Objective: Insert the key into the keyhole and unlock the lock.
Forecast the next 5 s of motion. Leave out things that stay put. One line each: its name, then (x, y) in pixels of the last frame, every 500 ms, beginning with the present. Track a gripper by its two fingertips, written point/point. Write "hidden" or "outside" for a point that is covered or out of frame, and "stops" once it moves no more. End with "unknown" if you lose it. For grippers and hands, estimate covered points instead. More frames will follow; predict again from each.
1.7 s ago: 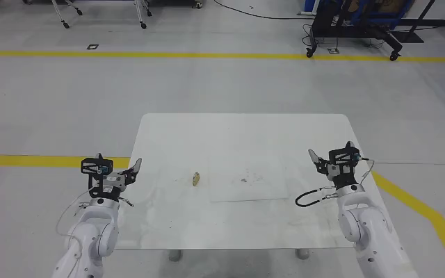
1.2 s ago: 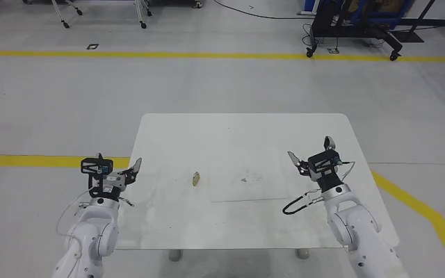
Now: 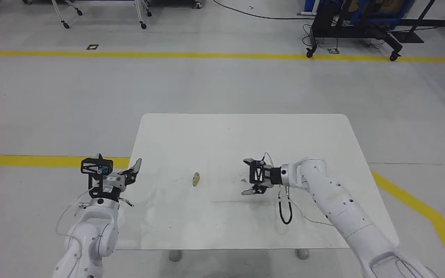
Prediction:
small silver key: (243, 180) (243, 179) (242, 177) (241, 173) (240, 170) (238, 164) (233, 158) (227, 160) (225, 157) (223, 155) (218, 162)
robot's left gripper: (100, 154)/(145, 159) (100, 154)/(145, 159) (100, 154)/(145, 159) (100, 154)/(145, 159) (100, 154)/(145, 159) (123, 150)/(162, 157) (188, 143)/(205, 155) (215, 152)/(223, 169) (223, 156)/(225, 161) (223, 158)/(224, 158) (216, 158)/(216, 158)
robot's right gripper: (243, 196)/(245, 160) (241, 186)/(241, 174) (241, 178)/(241, 177) (241, 173)/(241, 173) (237, 166)/(237, 165) (238, 164)/(238, 164) (237, 153)/(237, 153) (228, 156)/(228, 155) (226, 153)/(226, 153) (226, 152)/(226, 152) (233, 158)/(229, 150)

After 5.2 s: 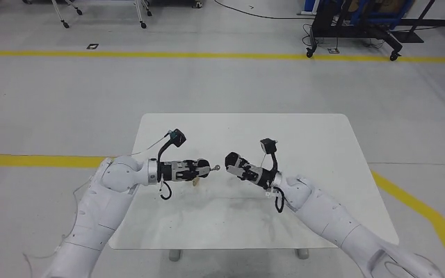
small silver key: (215, 168) (217, 177) (218, 177) (224, 171) (239, 150) (244, 143) (244, 142) (243, 142) (243, 142) (243, 140) (247, 141)
brass padlock: (196, 179) (196, 179) (196, 179) (196, 179) (196, 179) (196, 179) (199, 176) (202, 172) (205, 167) (209, 164) (211, 145)
robot's left gripper: (212, 169)/(212, 169) (215, 176)/(215, 177) (215, 176)/(215, 177) (213, 167)/(215, 171) (179, 158)/(203, 179) (190, 164)/(207, 180) (197, 173)/(198, 174) (199, 164)/(199, 164) (208, 161)/(208, 161) (210, 158)/(210, 158) (216, 141)/(216, 141)
robot's right gripper: (229, 168)/(227, 157) (221, 178)/(221, 173) (218, 179)/(218, 178) (220, 175)/(220, 175) (242, 148)/(242, 148) (246, 144)/(246, 144) (246, 144)/(246, 144) (246, 144)/(246, 144) (244, 143)/(244, 143) (245, 141)/(245, 141) (249, 143)/(249, 143)

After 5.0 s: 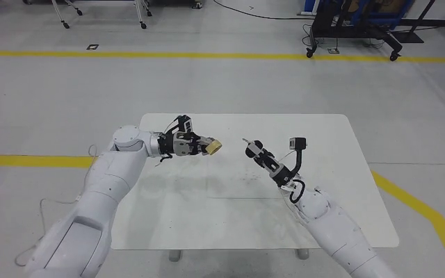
small silver key: (247, 141) (236, 150) (229, 159) (228, 153) (230, 150) (227, 156) (230, 162) (227, 162) (226, 159) (225, 154) (226, 153)
brass padlock: (211, 145) (213, 142) (217, 144) (216, 147) (218, 146) (216, 149) (216, 152) (217, 154) (218, 154) (217, 150) (217, 148)
robot's left gripper: (216, 141)/(216, 141) (215, 138)/(215, 138) (219, 140)/(219, 140) (218, 142)/(218, 142) (218, 144)/(219, 143) (218, 144)/(218, 144) (219, 147)/(219, 147) (219, 149)/(220, 149) (221, 152)/(221, 151) (219, 147)/(220, 147) (218, 143)/(218, 142)
robot's right gripper: (249, 143)/(249, 143) (239, 151)/(239, 151) (230, 161)/(230, 161) (230, 154)/(230, 154) (231, 152)/(231, 153) (226, 159)/(226, 159) (230, 165)/(230, 165) (227, 165)/(227, 165) (225, 161)/(225, 162) (227, 150)/(227, 162) (237, 147)/(230, 173)

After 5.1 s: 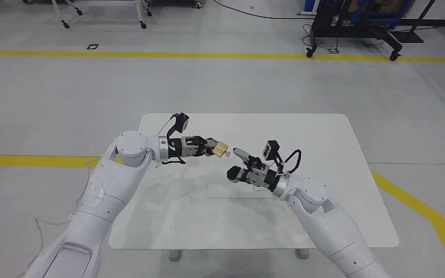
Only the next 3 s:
small silver key: (226, 153) (227, 156) (229, 157) (229, 158) (227, 176) stops
brass padlock: (218, 147) (219, 151) (221, 151) (221, 152) (220, 168) stops
robot's left gripper: (219, 143)/(219, 143) (220, 147)/(220, 147) (222, 146)/(222, 146) (220, 144)/(220, 144) (220, 161)/(220, 161) (219, 164)/(235, 158) (210, 145)/(229, 134)
robot's right gripper: (237, 147)/(229, 173) (229, 154)/(228, 158) (231, 156)/(231, 157) (243, 144)/(235, 160) (300, 126)/(272, 152) (301, 126)/(272, 152) (303, 124)/(275, 148)

